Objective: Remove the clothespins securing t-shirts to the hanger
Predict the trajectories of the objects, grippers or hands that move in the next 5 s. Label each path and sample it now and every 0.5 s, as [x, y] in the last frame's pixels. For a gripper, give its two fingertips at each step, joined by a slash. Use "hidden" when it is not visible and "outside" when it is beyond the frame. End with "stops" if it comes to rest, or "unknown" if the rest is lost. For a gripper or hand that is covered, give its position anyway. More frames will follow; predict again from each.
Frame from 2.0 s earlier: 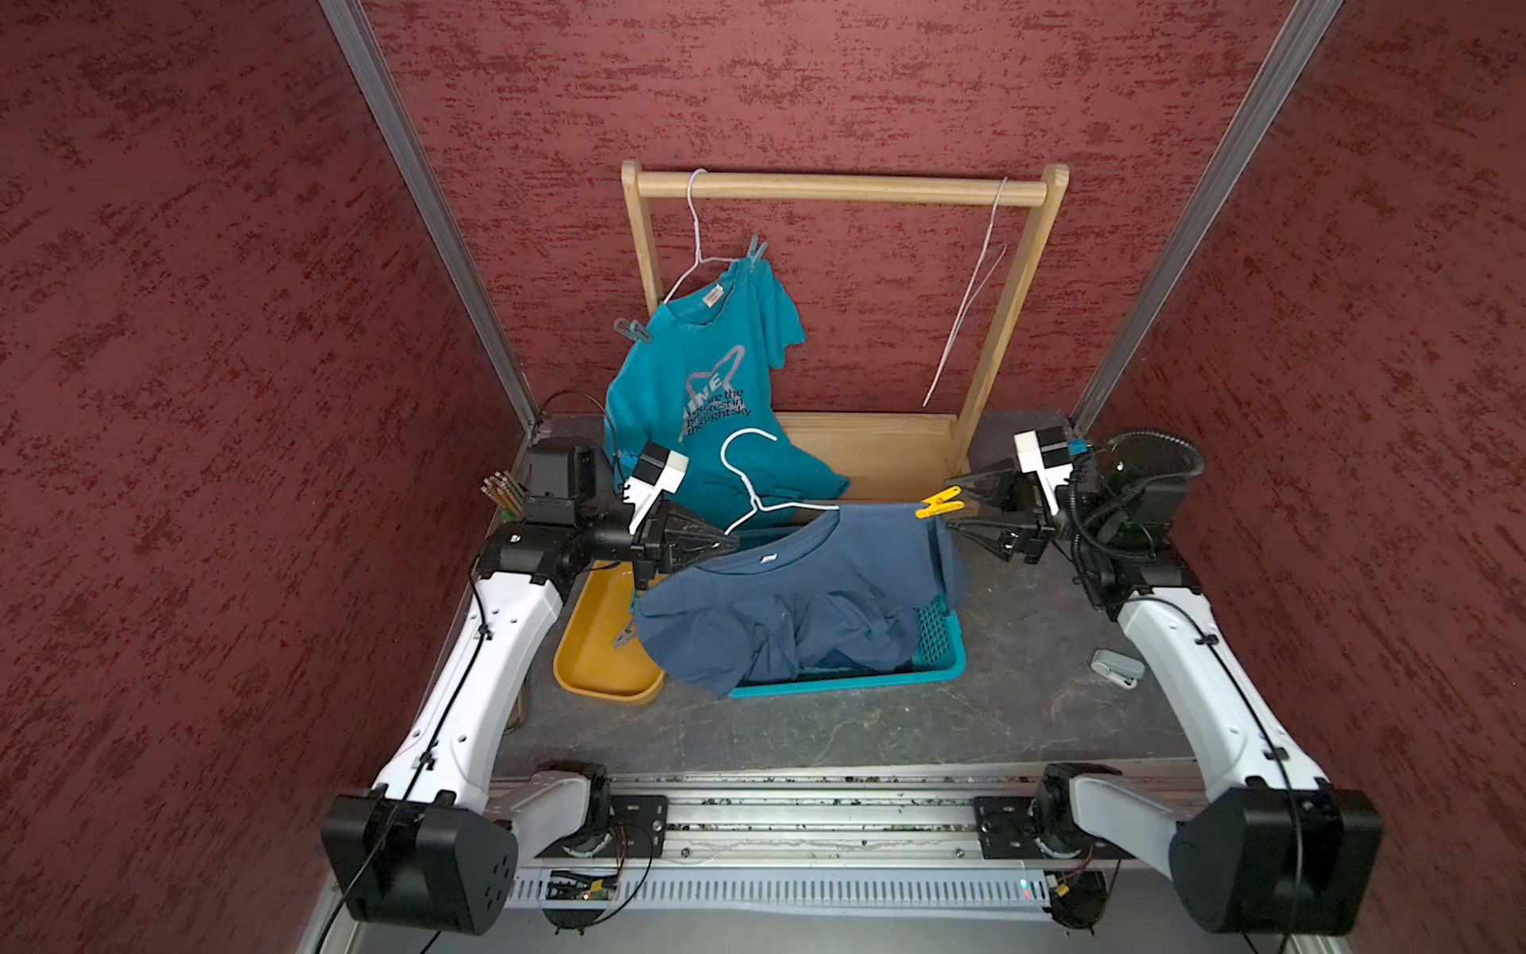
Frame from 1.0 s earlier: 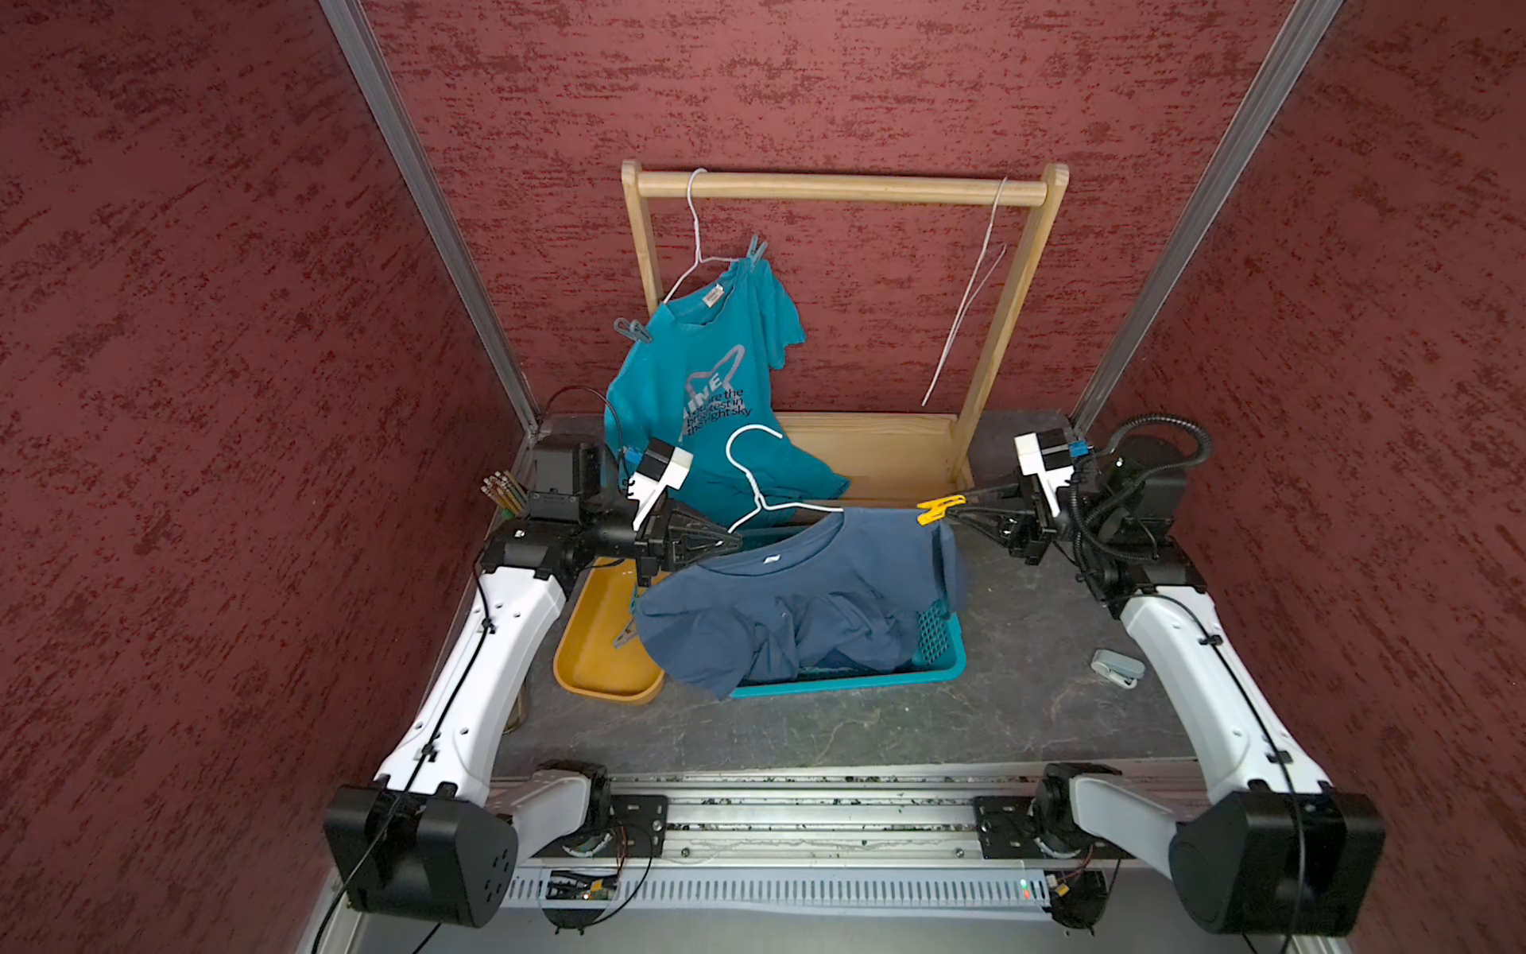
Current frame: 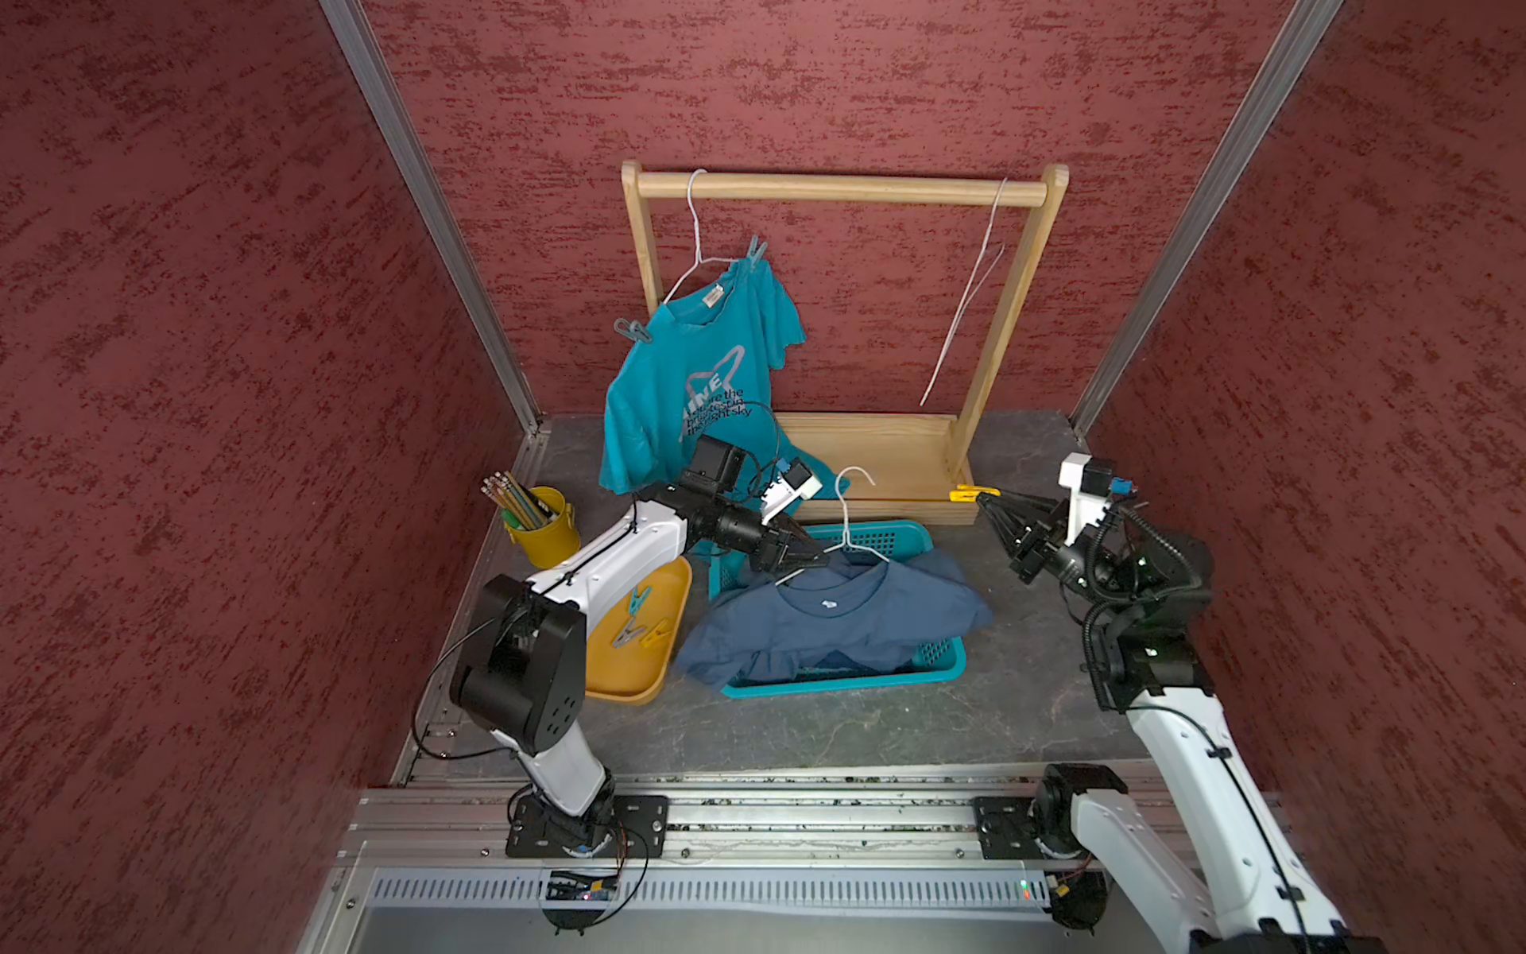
yellow clothespin: [973, 494] [895, 527] [833, 553] [835, 553] hidden hidden hidden hidden [677, 546] [658, 611] [653, 627]
robot's left gripper: [823, 553]/[826, 561] [776, 521]/[798, 547] [825, 562]/[840, 601] [814, 549]/[829, 579] [803, 547]/[819, 584] [802, 545]/[814, 583] [811, 554]/[820, 583] [810, 564]/[812, 570] [717, 553]/[722, 556] [621, 605]/[648, 590] [621, 596]/[652, 580]
robot's right gripper: [981, 493]/[985, 489] [936, 525]/[940, 525] [836, 548]/[840, 547] [827, 550]/[830, 549] [827, 553]/[830, 553] [825, 568]/[829, 567] [820, 577]/[823, 576] [807, 560]/[817, 556] [807, 523]/[828, 518] [814, 532]/[841, 530] [819, 529]/[832, 528]

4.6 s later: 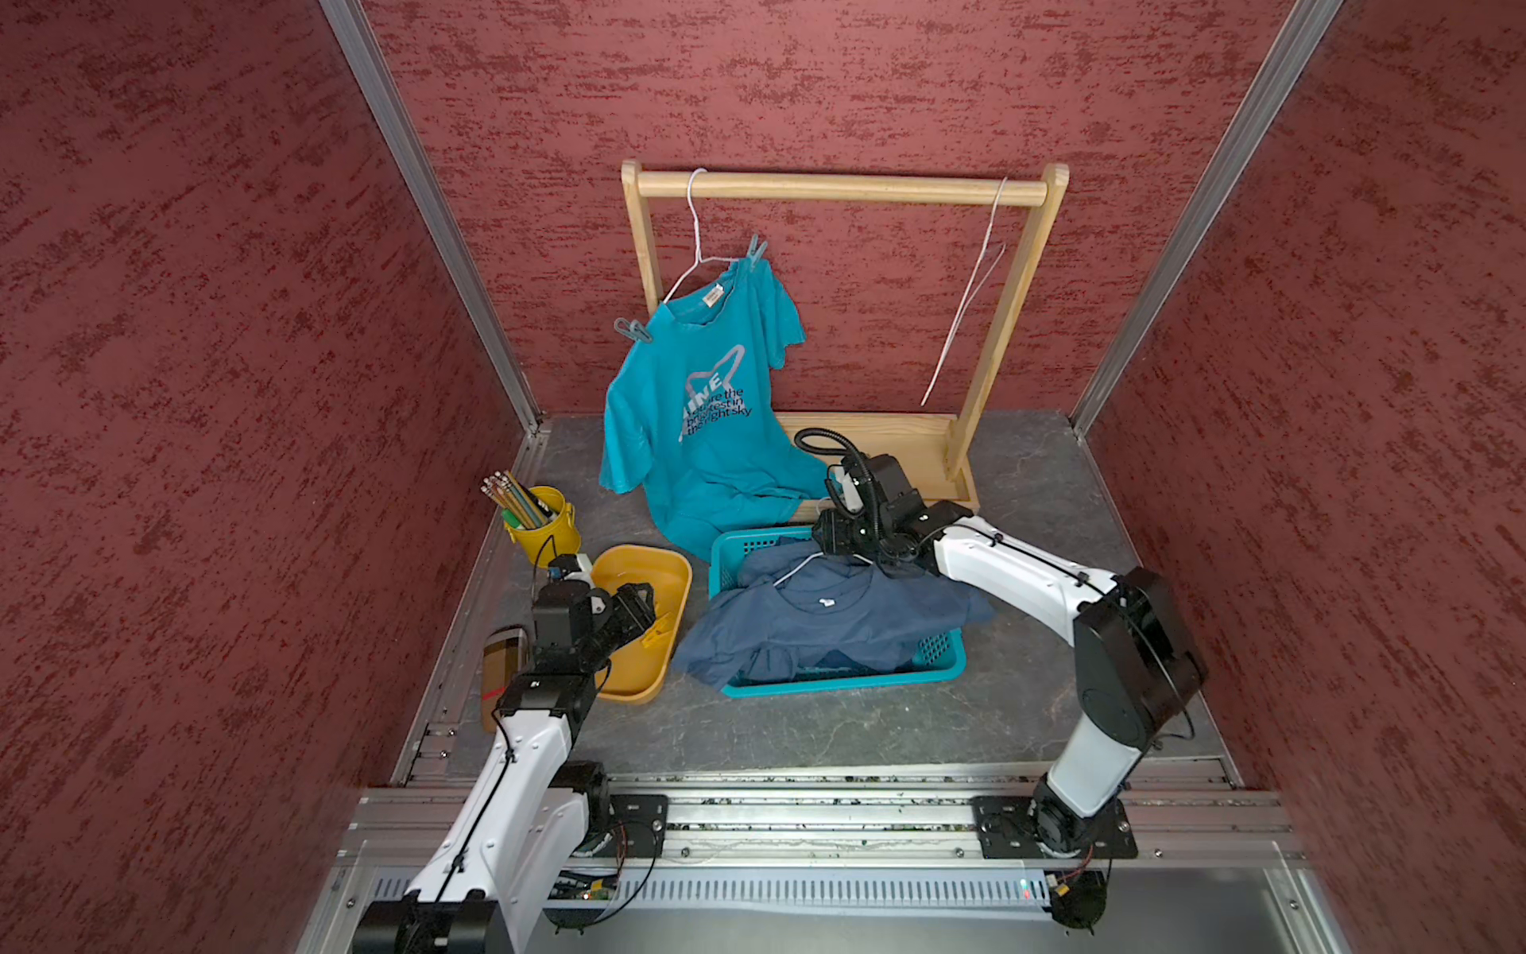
white wire hanger: [839, 556] [839, 551] [849, 534] [870, 501] [868, 508] [859, 513] [849, 517] [831, 521] [833, 530] [835, 529] [837, 515]
robot's left gripper: [621, 606]/[650, 588] [621, 592]/[652, 577] [630, 552]/[664, 550] [735, 533]/[765, 579] [762, 548]/[786, 586] [778, 564]/[778, 565] [761, 569]/[761, 569] [739, 572]/[739, 573] [752, 587]/[753, 587] stops
robot's right gripper: [814, 532]/[842, 530] [823, 530]/[827, 529] [841, 497]/[843, 497] [873, 457]/[875, 457] [869, 465]/[870, 465] [860, 473]/[861, 472] [865, 490]/[896, 463] [916, 516]/[957, 483] [903, 539]/[938, 502] [892, 532]/[902, 519] [875, 514]/[888, 497]

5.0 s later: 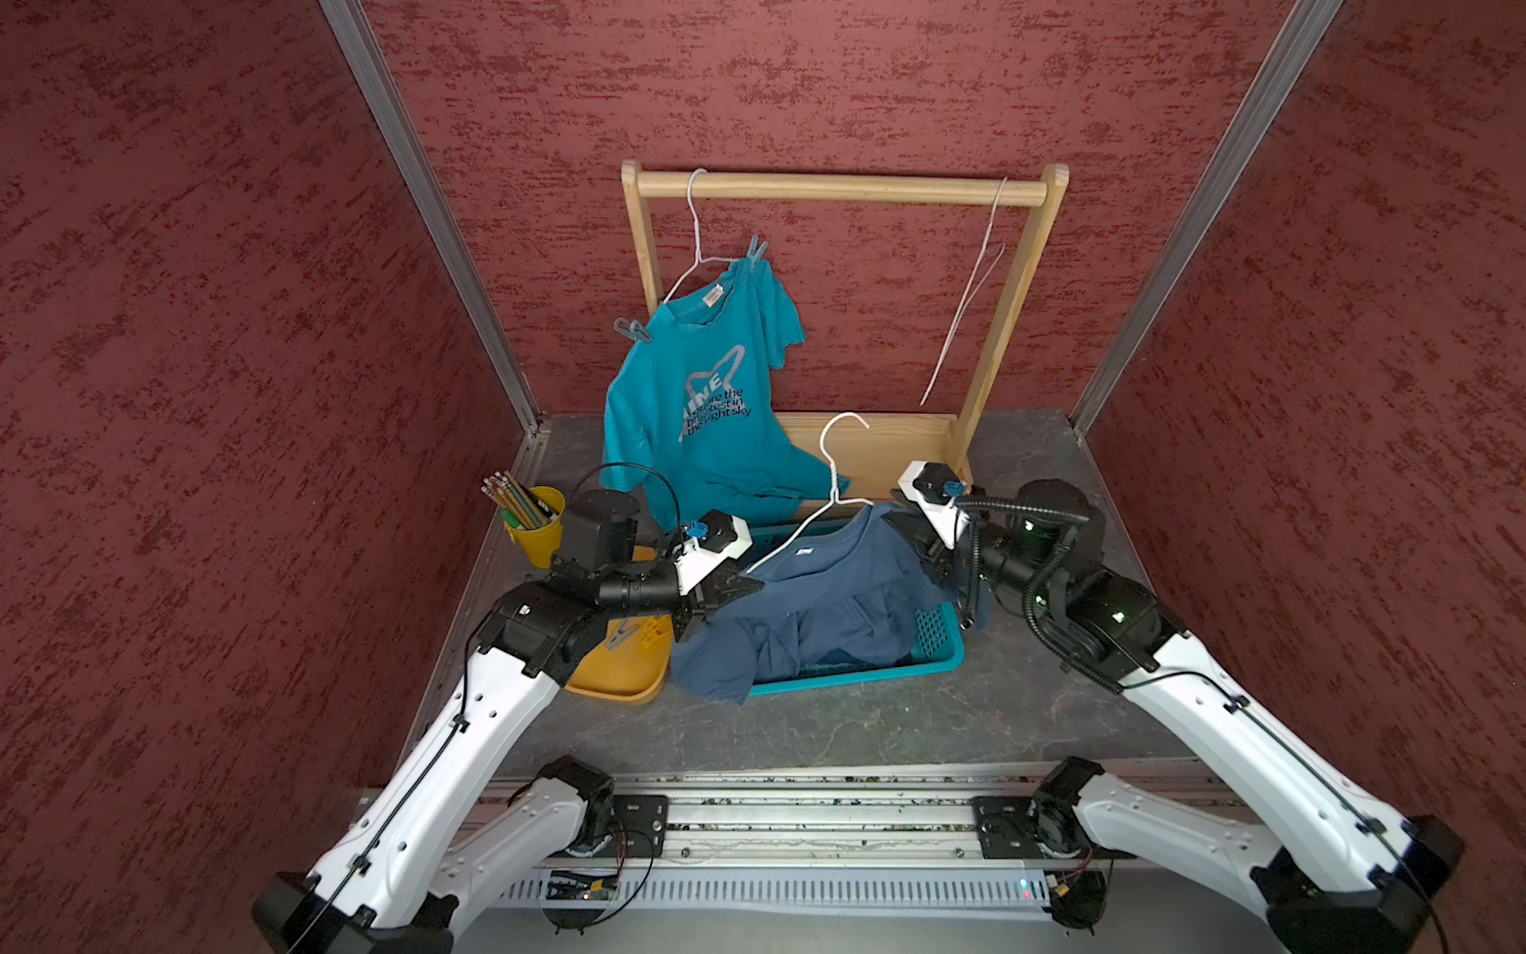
dark blue t-shirt: [815, 603] [837, 603] [849, 599] [854, 592] [861, 587] [869, 582] [873, 567] [863, 556] [844, 575] [829, 592] [824, 599]
white wire hanger: [837, 515] [849, 520] [870, 513] [879, 506] [891, 500] [903, 490] [910, 459] [875, 437] [796, 470] [768, 517] [756, 535]
robot's left gripper: [762, 583]/[762, 584] [767, 586]/[767, 587] [757, 535]/[778, 582] [735, 510]/[763, 558] [744, 530]/[746, 533] [746, 529]/[746, 529] [749, 502]/[749, 502] [709, 502]/[741, 524] [647, 485]/[691, 518] [732, 470]/[758, 505] [761, 467]/[777, 487]
robot's right gripper: [875, 514]/[888, 497] [849, 523]/[851, 519] [891, 517]/[893, 514] [905, 508]/[908, 505] [923, 503]/[926, 501] [950, 493]/[953, 491] [966, 476]/[970, 473] [921, 419]/[925, 417] [832, 458]/[834, 455] [794, 497]/[795, 493] [781, 511]/[782, 507]

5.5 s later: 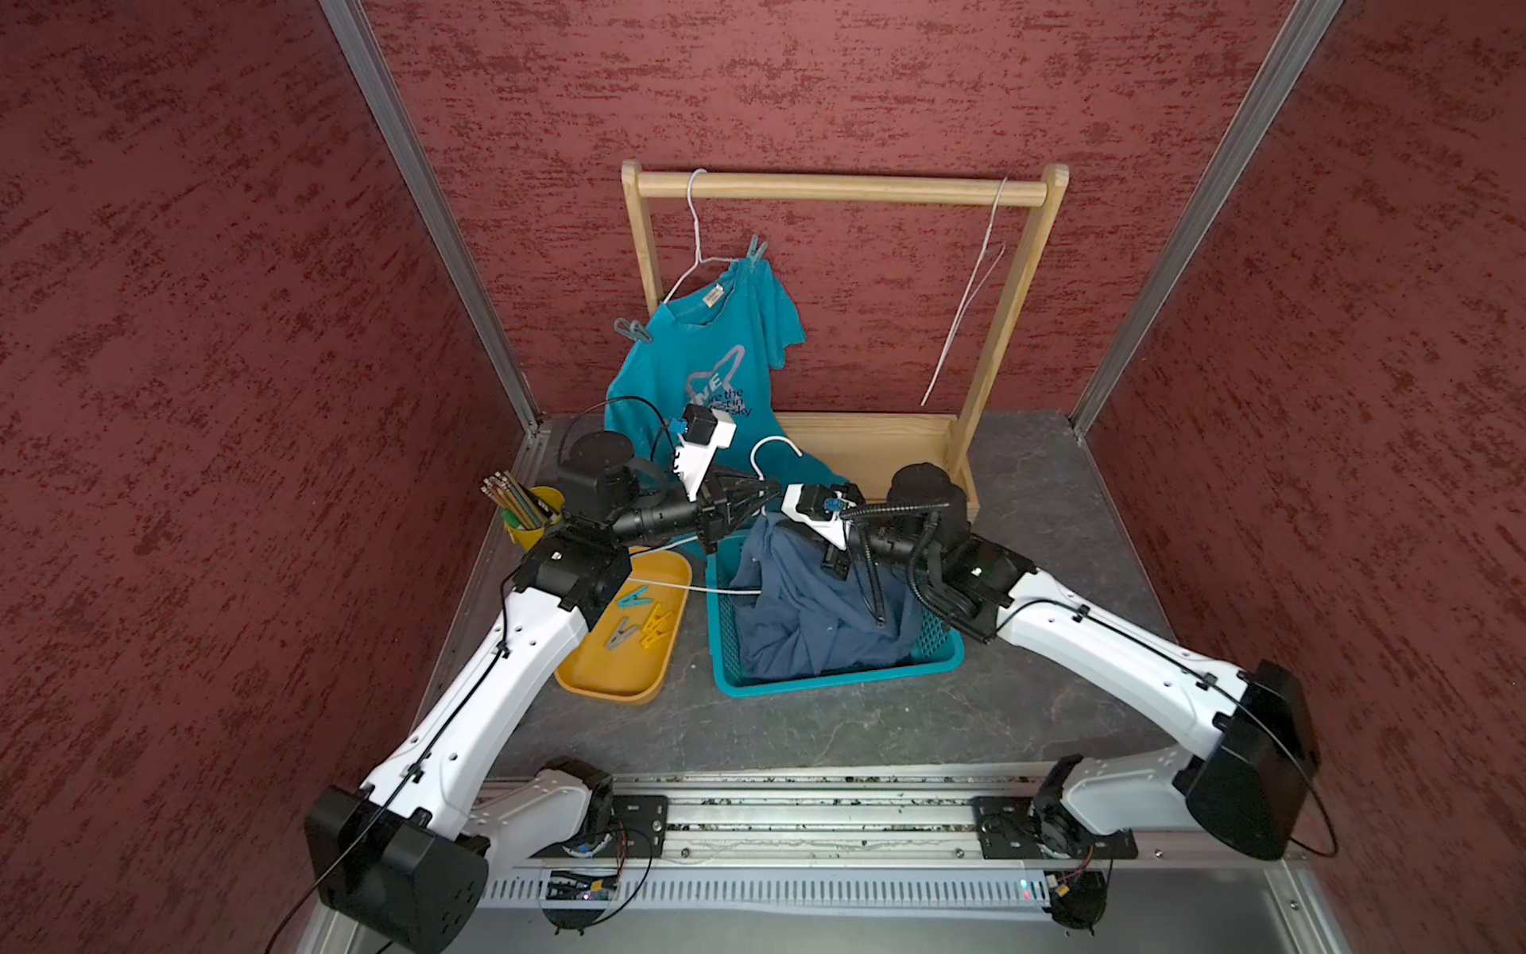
white wire hanger: [749, 541] [739, 546] [720, 534] [683, 537] [663, 547] [665, 555] [746, 574] [766, 571] [789, 573] [806, 582] [806, 587]
robot's left gripper: [778, 486]/[779, 487] [766, 489]/[767, 490] [750, 481]/[751, 482] [712, 490]/[713, 491] [678, 512]/[679, 513] [675, 514]/[676, 515] [778, 502]/[778, 502] [800, 489]/[800, 490] [760, 494]/[769, 523] [739, 547]/[748, 594] [757, 594]/[757, 594]
robot's right gripper: [771, 518]/[772, 515] [772, 520]/[777, 508] [793, 533]/[800, 517] [817, 541]/[826, 523] [843, 547]/[853, 530] [848, 540]/[860, 520] [809, 526]/[824, 496] [798, 530]/[806, 511] [812, 534]/[813, 532] [830, 552]/[831, 550] [831, 550]/[831, 548]

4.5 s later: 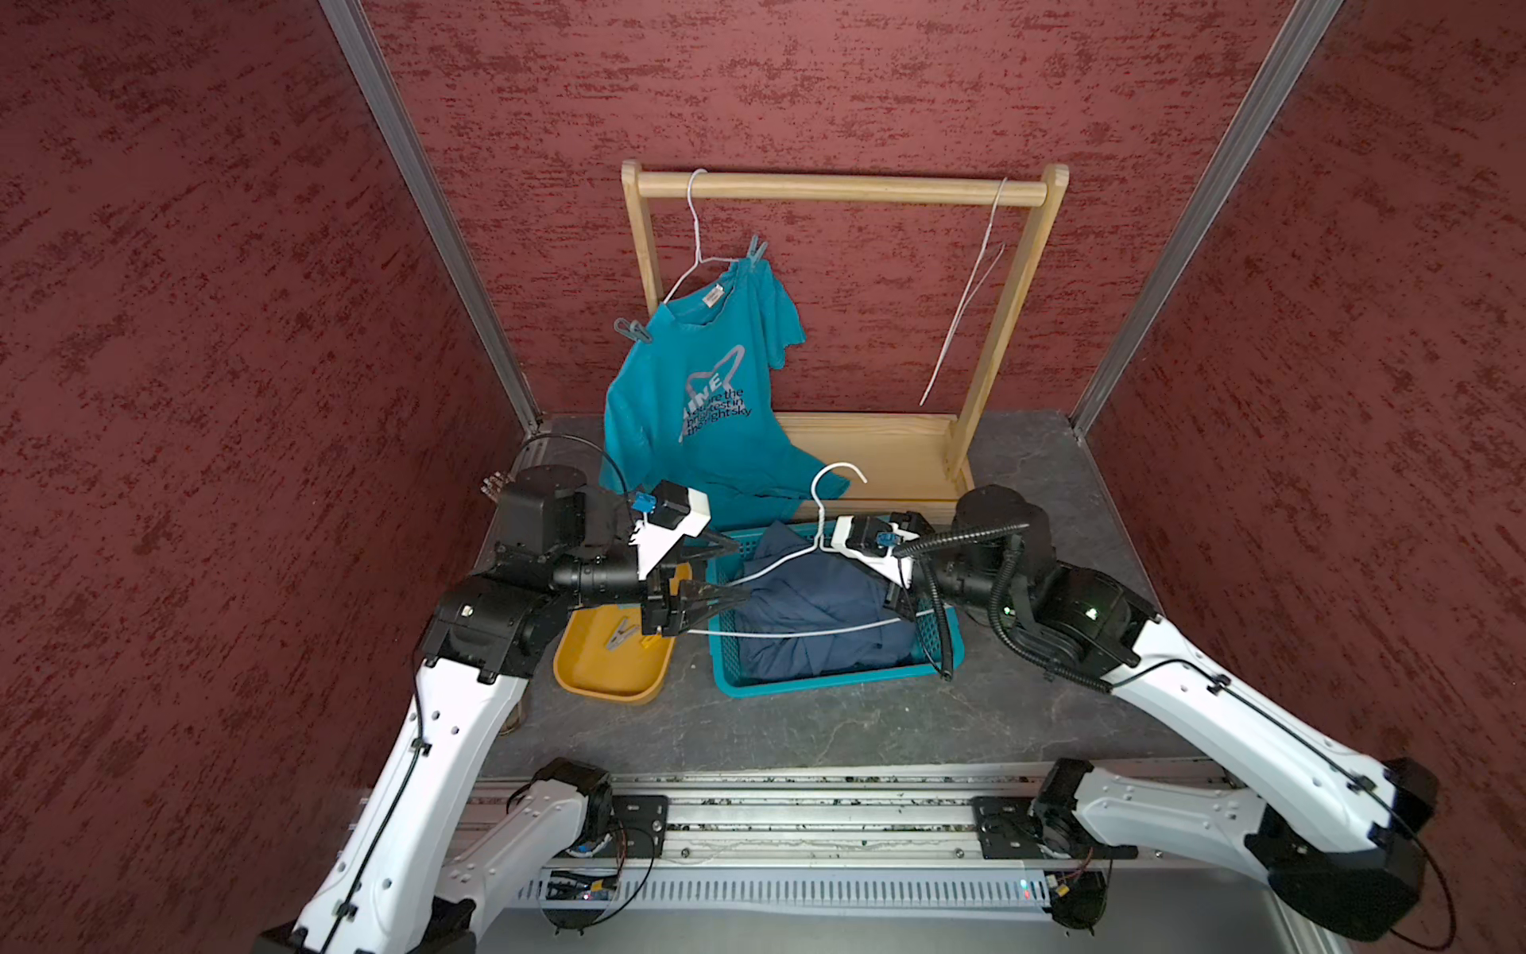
white wire hanger: [806, 582] [806, 587] [772, 558] [754, 456] [802, 349] [859, 288] [885, 294] stops
robot's left gripper: [739, 547]/[748, 593] [757, 594]/[757, 594] [736, 573]/[736, 573] [702, 498]/[702, 498] [770, 373]/[770, 373] [835, 313]/[835, 313] [869, 329]/[869, 329] [857, 341]/[884, 359] [681, 310]/[719, 329] [587, 392]/[612, 397] [642, 371]/[656, 379]
robot's right gripper: [830, 552]/[831, 550] [831, 550]/[831, 548] [831, 547]/[847, 513] [872, 516]/[905, 489] [899, 520]/[934, 502] [894, 530]/[928, 511] [893, 535]/[927, 516] [895, 531]/[930, 513] [885, 512]/[922, 494] [831, 485]/[866, 464] [833, 483]/[869, 460]

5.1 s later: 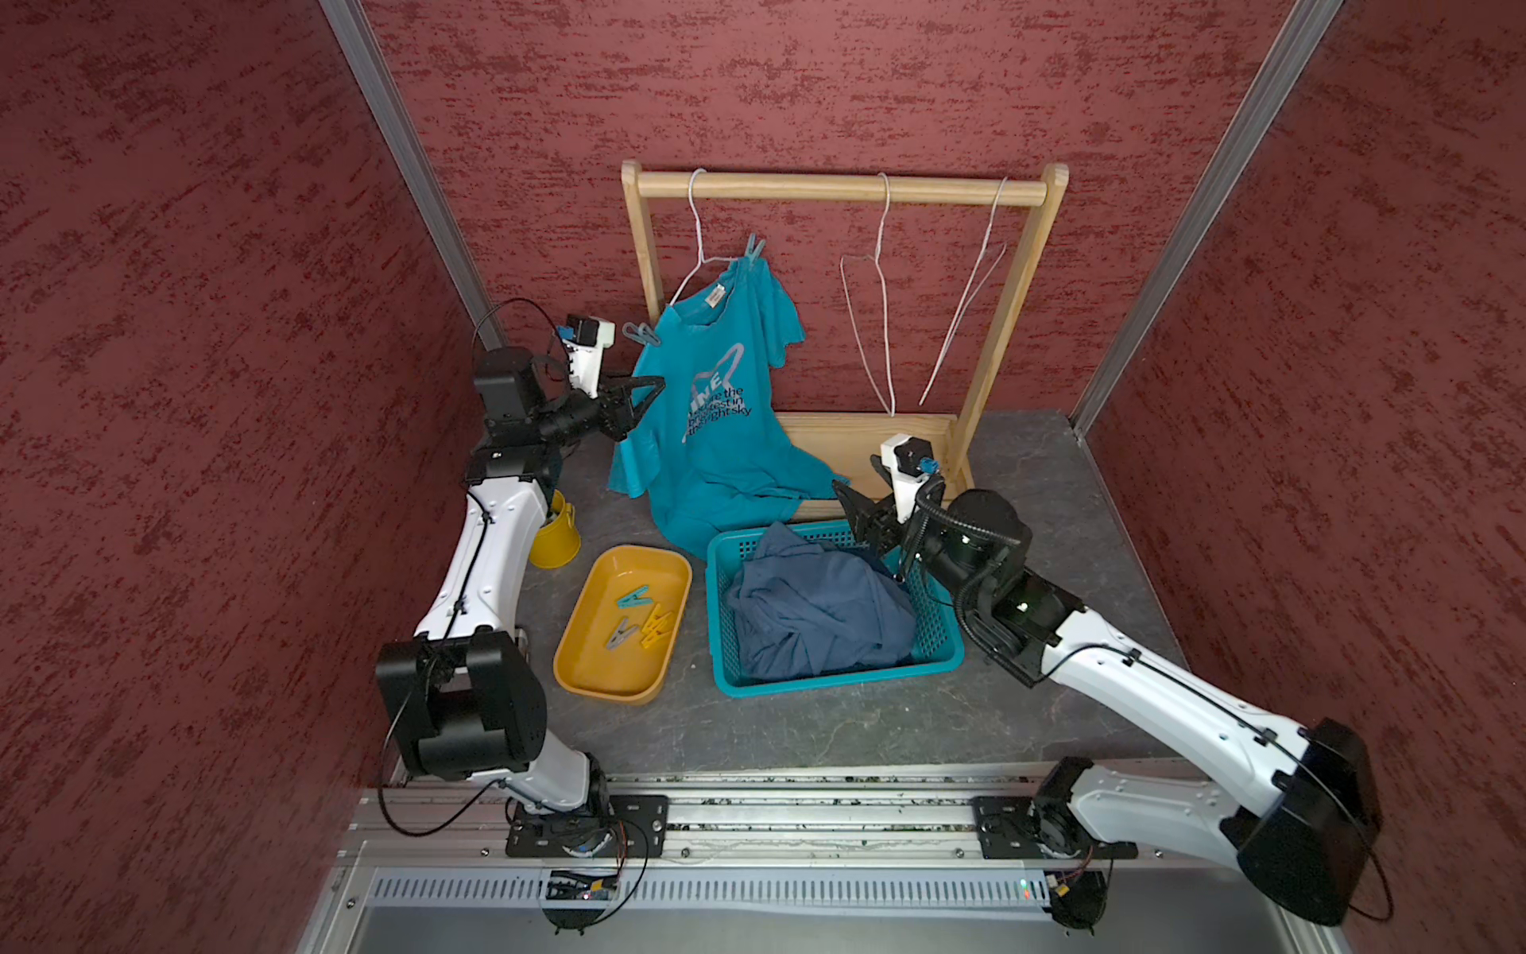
teal printed t-shirt: [715, 405] [729, 399] [714, 393] [699, 361] [726, 314] [788, 388] [825, 493] [835, 534] [832, 549] stops
white wire hanger: [703, 279] [719, 266] [701, 251] [682, 208] [716, 139] [793, 201] [852, 323] [884, 400] [887, 431] stops
grey clothespin: [641, 334] [640, 319] [617, 316] [574, 295] [554, 248] [610, 287] [709, 365] [766, 425] [777, 456] stops
light blue clothespin: [751, 250] [782, 241] [765, 223] [762, 161] [840, 67] [948, 162] [980, 332] [992, 405] hidden hidden hidden
robot's left gripper: [651, 375]/[661, 381] [657, 364]/[658, 364] [642, 365]/[642, 365] [603, 352]/[603, 353] [573, 289]/[574, 289] [626, 356]/[626, 356] [726, 422]/[726, 422] [774, 486]/[775, 486] [773, 499]/[773, 500] stops
robot's right gripper: [836, 481]/[873, 459] [844, 476]/[881, 454] [861, 473]/[900, 451] [885, 473]/[926, 452] [915, 472]/[958, 451] [951, 463]/[999, 443] [956, 427]/[1005, 398] [888, 409]/[933, 388] [883, 397]/[906, 388] [879, 396]/[903, 387] [879, 397]/[884, 394]

